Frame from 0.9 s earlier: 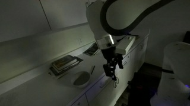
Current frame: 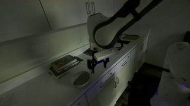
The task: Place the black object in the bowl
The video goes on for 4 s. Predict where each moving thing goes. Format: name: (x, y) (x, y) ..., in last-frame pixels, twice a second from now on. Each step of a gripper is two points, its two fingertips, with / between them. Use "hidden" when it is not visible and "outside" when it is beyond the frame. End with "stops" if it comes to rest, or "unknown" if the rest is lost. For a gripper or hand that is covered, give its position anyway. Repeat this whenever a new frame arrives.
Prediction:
black pen: (93, 70) (93, 70) (93, 70) (93, 70) (93, 70) (93, 70) (92, 70) (86, 66) (79, 70)
gripper: (104, 68)/(94, 72) (100, 64)/(91, 65) (99, 65)/(91, 64) (95, 69)/(88, 68) (94, 70)/(89, 69) (93, 71)/(90, 70) (92, 71)/(91, 71) (87, 64)/(86, 64) (79, 71)/(77, 70)

